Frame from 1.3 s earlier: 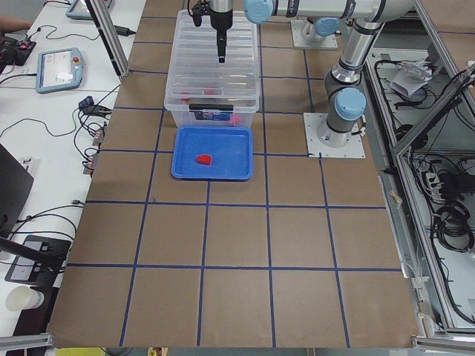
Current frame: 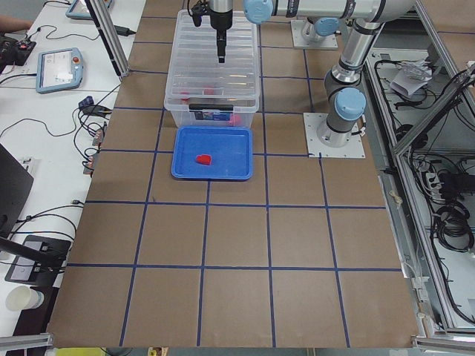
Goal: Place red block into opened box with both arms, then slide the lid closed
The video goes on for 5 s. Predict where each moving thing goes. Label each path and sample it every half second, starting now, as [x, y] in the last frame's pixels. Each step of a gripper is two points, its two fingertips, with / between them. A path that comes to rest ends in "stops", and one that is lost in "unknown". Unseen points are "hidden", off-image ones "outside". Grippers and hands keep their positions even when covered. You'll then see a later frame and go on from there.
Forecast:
red block: [203, 159] [203, 159] [203, 159] [203, 159] [203, 159] [203, 159] [203, 159] [203, 159] [203, 157] [202, 153] [200, 134]
clear ribbed plastic lid: [215, 53] [215, 52] [215, 50] [215, 48] [215, 37] [216, 29] stops
robot's left gripper: [222, 64]/[222, 49] [222, 64]/[222, 49] [222, 64]/[222, 49] [221, 64]/[222, 49] [219, 71]/[222, 56] [212, 109]/[217, 92] [203, 144]/[210, 126] [201, 159]/[207, 142] [202, 168]/[208, 151] [204, 164]/[207, 156] [199, 144]/[201, 137]
robot's right gripper: outside [217, 13]/[217, 2] [215, 17]/[215, 6] [216, 13]/[216, 0] [217, 5]/outside outside outside outside outside outside outside

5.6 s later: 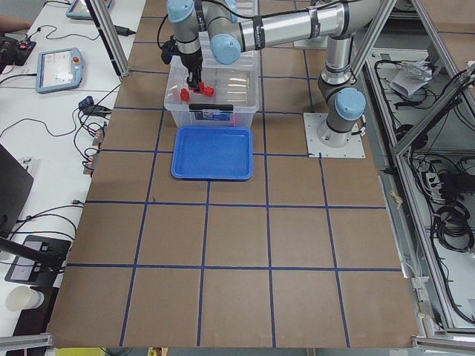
red block: [197, 88] [202, 92] [207, 97] [212, 101] hidden hidden hidden hidden hidden hidden hidden
clear ribbed plastic lid: [217, 25] [217, 25] [217, 25] [217, 25] [217, 25] [217, 25] [217, 25] [216, 27] [215, 37] [215, 52] [215, 53]
robot's left gripper: [198, 93]/[199, 86] [208, 86]/[209, 81] [210, 100]/[211, 94] [213, 106]/[214, 100] [211, 109]/[212, 104] [205, 103]/[207, 90] [203, 83]/[206, 67] [211, 57]/[214, 42] stops
robot's right gripper: outside outside outside outside outside outside outside outside [223, 0]/outside [222, 12]/[223, 2] [216, 2]/outside

